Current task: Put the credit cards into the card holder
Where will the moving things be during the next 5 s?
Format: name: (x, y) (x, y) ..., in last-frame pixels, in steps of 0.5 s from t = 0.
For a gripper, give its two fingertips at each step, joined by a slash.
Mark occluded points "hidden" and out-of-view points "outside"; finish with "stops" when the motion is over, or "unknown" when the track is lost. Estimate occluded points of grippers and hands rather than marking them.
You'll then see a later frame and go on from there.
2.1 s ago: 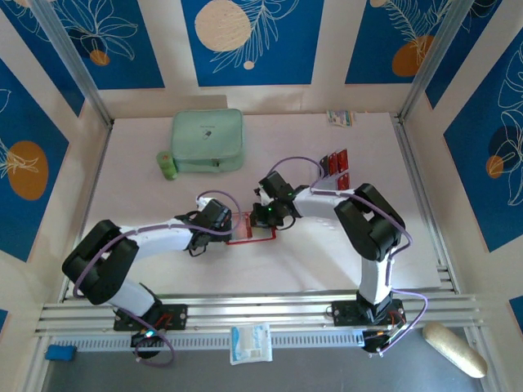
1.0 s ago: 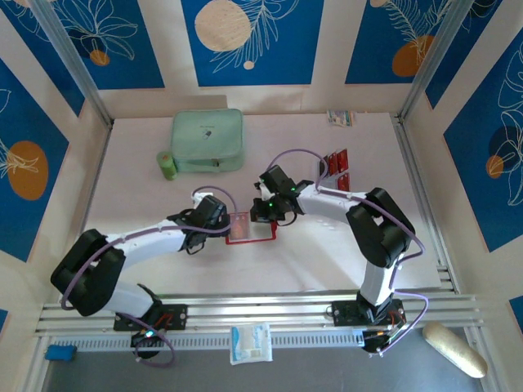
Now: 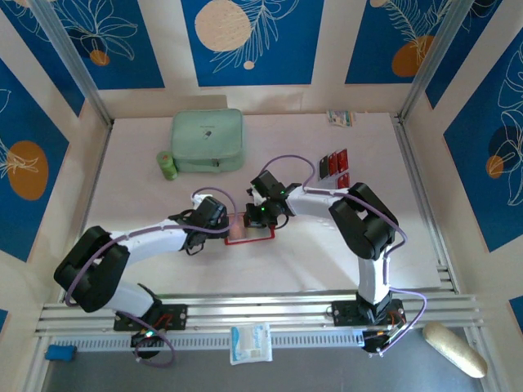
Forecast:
red card holder wallet: (249, 227) (249, 227) (249, 227) (249, 227) (249, 227) (249, 227) (250, 226) (250, 225) (254, 225) (257, 224) (261, 225)
robot's left gripper: (192, 225)/(220, 224) (196, 226)/(224, 225) (204, 220)/(232, 219) (210, 219)/(237, 217) (213, 218)/(240, 217) (219, 217)/(245, 215) (221, 217)/(246, 215) (226, 215)/(250, 211) (238, 205)/(259, 199) (243, 205)/(262, 198) (254, 213)/(274, 206)
robot's right gripper: (247, 225)/(247, 225) (253, 222)/(253, 222) (263, 223)/(264, 223) (271, 215)/(271, 215) (262, 224)/(263, 224) (266, 230)/(267, 230) (266, 230)/(266, 230) (266, 230)/(266, 230) (265, 230)/(266, 230) (271, 217)/(272, 217) (295, 214)/(296, 214)

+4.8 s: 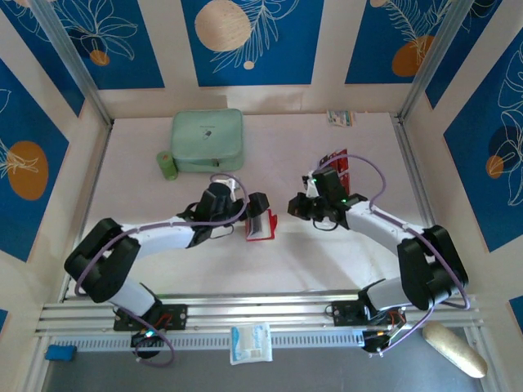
robot's left gripper: (248, 208)/(267, 201) (258, 218)/(279, 212) (254, 208)/(276, 204) (210, 185)/(233, 178) (195, 208)/(220, 200) (202, 213)/(228, 208) (219, 212)/(245, 212) (223, 220)/(249, 223) stops
robot's right gripper: (289, 209)/(289, 209) (296, 214)/(297, 214) (292, 217)/(293, 217) (249, 215)/(249, 215) (240, 214)/(241, 214) (263, 225)/(263, 225) (264, 226)/(264, 226) (264, 225)/(264, 225) (275, 211)/(280, 212) (274, 217)/(281, 218) (274, 216)/(278, 217)

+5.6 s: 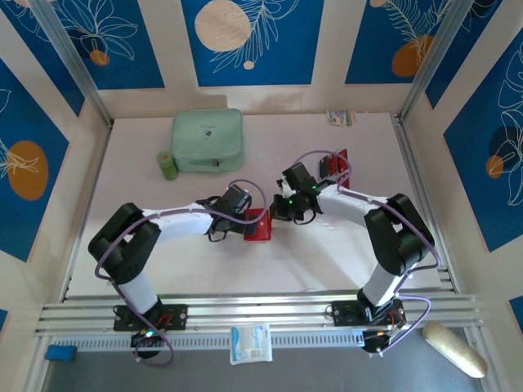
robot's right gripper: (272, 216)/(272, 216) (263, 220)/(263, 220) stops

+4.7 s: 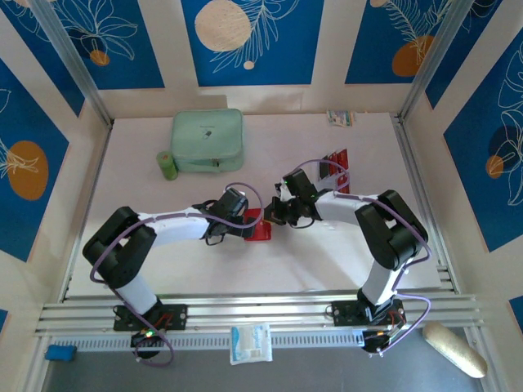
robot's left gripper: (222, 219)/(249, 226) (222, 219)/(249, 226) (223, 219)/(249, 226) (222, 219)/(249, 226) (222, 205)/(249, 210) (224, 208)/(249, 214) stops

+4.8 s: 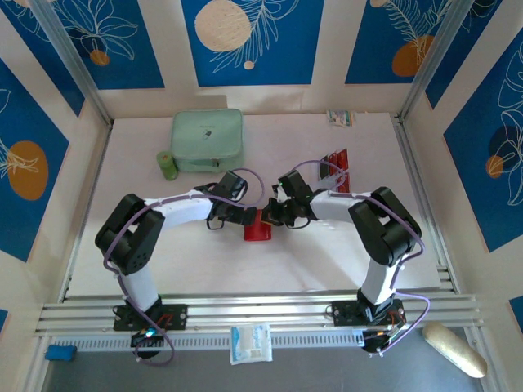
robot's left gripper: (224, 211)/(249, 218) (224, 211)/(249, 218) (224, 211)/(249, 218) (223, 212)/(249, 218) (222, 212)/(248, 218) (219, 210)/(245, 215) (212, 194)/(239, 196) (194, 167)/(223, 166) (156, 155)/(187, 152) (141, 175)/(171, 170) (142, 179)/(172, 176)
robot's right gripper: (263, 221)/(263, 221) (262, 221)/(263, 222) (262, 223)/(262, 223) (262, 224)/(263, 224) (261, 224)/(262, 224) (256, 222)/(259, 222) (257, 222)/(270, 222) (307, 145)/(331, 154) (375, 171)/(395, 192) (358, 177)/(382, 191) (348, 176)/(374, 186)

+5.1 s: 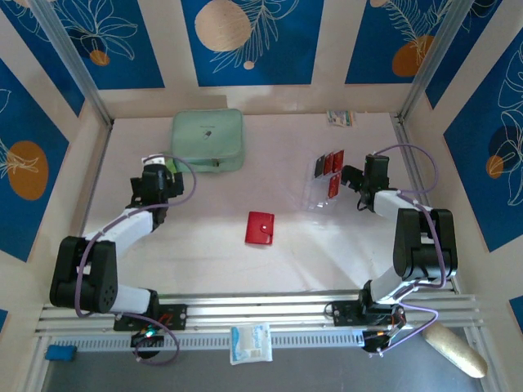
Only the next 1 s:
robot's left gripper: (142, 180)/(172, 176) (143, 182)/(173, 179) (147, 191)/(176, 189)

